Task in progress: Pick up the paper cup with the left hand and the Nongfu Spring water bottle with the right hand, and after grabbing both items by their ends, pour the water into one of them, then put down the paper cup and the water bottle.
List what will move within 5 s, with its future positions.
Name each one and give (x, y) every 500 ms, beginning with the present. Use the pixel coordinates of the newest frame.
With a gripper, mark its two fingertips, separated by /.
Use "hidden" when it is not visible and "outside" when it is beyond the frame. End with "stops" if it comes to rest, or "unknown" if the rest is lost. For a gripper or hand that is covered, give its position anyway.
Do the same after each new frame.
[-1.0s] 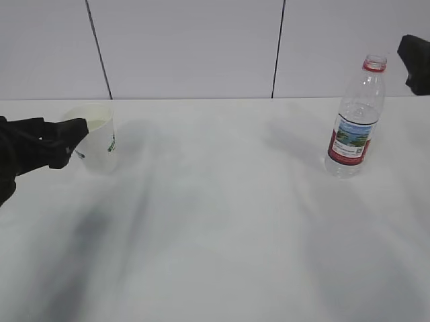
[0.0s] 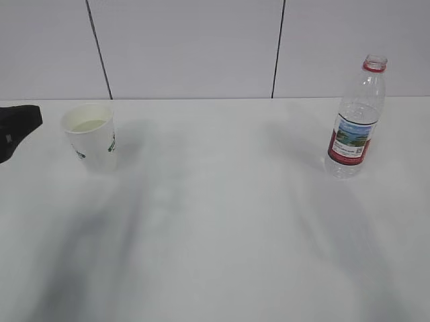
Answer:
robot's left gripper: outside/(36, 111) outside outside outside outside stops

